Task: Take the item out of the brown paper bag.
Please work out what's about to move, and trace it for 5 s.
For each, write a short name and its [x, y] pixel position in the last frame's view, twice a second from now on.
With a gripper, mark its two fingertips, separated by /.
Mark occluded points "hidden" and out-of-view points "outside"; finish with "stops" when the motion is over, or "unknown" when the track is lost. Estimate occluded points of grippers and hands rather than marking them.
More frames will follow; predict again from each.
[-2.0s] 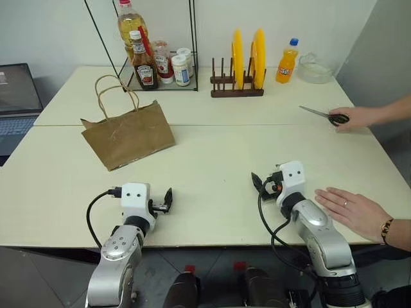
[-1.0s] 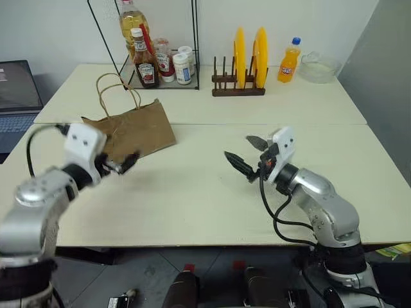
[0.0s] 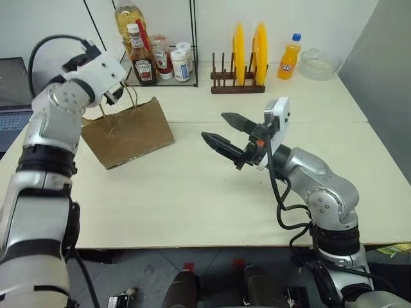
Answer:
brown paper bag: [128, 134] [128, 134] [148, 126] [184, 119] [197, 120] [201, 122] [210, 126] [210, 126] [210, 126] [210, 126] [211, 134]
left gripper: [125, 83]/[103, 69] [121, 78]/[113, 72] [143, 70]/[140, 67] [181, 62]/[177, 59] [195, 64]/[191, 61] [203, 67]/[199, 64] [207, 78]/[203, 74] [198, 108]/[178, 85] [177, 123]/[159, 97] [182, 98]/[156, 81] [191, 141]/[188, 116]
right gripper: [201, 133]/[221, 114] [205, 129]/[227, 110] [214, 129]/[237, 112] [227, 133]/[250, 116] [239, 141]/[263, 126] [250, 146]/[276, 133] [250, 144]/[277, 132] [247, 146]/[272, 133] [247, 144]/[269, 130] [246, 153]/[269, 138] [249, 152]/[274, 138]

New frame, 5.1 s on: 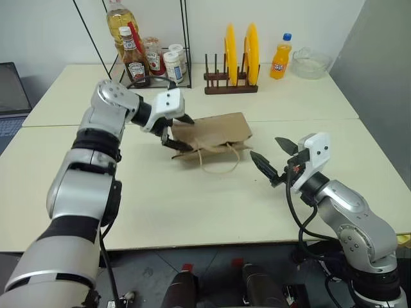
brown paper bag: [211, 135] [216, 154] [219, 165] [220, 166] [219, 164] [218, 158] [216, 153] [215, 154] [214, 154] [212, 155] [204, 155]
cola bottle with red cap: hidden hidden hidden hidden hidden hidden hidden hidden [214, 161] [211, 160] [203, 155]
left gripper: [193, 150]/[195, 123] [180, 194]/[180, 165] [176, 225]/[171, 195] [187, 235]/[176, 206] [197, 229]/[185, 203] [211, 213]/[197, 195] [225, 198]/[210, 187] [221, 202]/[215, 196] [216, 203]/[214, 201] [213, 204]/[211, 201] [200, 208]/[198, 204]
right gripper: [250, 151]/[275, 138] [249, 180]/[266, 155] [239, 217]/[244, 182] [218, 237]/[216, 205] [205, 224]/[206, 201] [205, 202]/[206, 189] [205, 181]/[206, 177] [204, 155]/[205, 152] [201, 129]/[202, 126] [198, 122]/[198, 119] [189, 112]/[190, 109]

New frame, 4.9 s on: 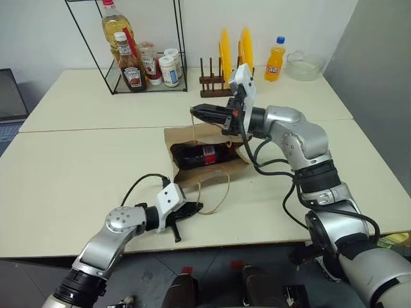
cola bottle with red cap: [204, 155] [201, 157] [201, 159] [203, 159] [201, 158] [201, 157] [200, 153] [198, 157] [201, 156] [200, 158] [202, 164]
left gripper: [204, 206]/[202, 203] [184, 218]/[181, 209] [175, 208]/[168, 189] [172, 169]/[162, 143] [216, 180]/[207, 156] [217, 172]/[207, 154] [214, 167]/[205, 149] [213, 165]/[205, 145] [209, 164]/[204, 147] [208, 166]/[203, 149] [205, 178]/[198, 154]

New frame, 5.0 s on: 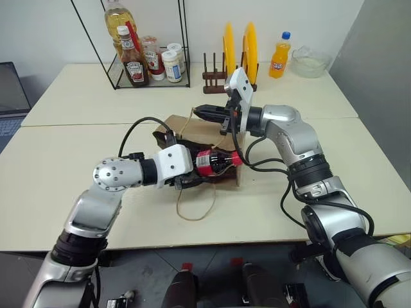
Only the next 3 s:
brown paper bag: [200, 150] [200, 148] [201, 148] [200, 149] [201, 142] [204, 131] [205, 129]
cola bottle with red cap: [202, 164] [169, 164] [132, 145] [127, 145] stops
left gripper: [205, 178]/[198, 154] [176, 177]/[166, 152] [141, 154]/[125, 140] [133, 154]/[116, 137] [137, 145]/[119, 122] [151, 143]/[130, 121] [153, 138]/[128, 120]
right gripper: [193, 111]/[194, 108] [194, 115]/[196, 113] [196, 118]/[197, 116] [196, 120]/[198, 118] [197, 105]/[198, 102] [210, 92]/[216, 79] [221, 93]/[235, 64]

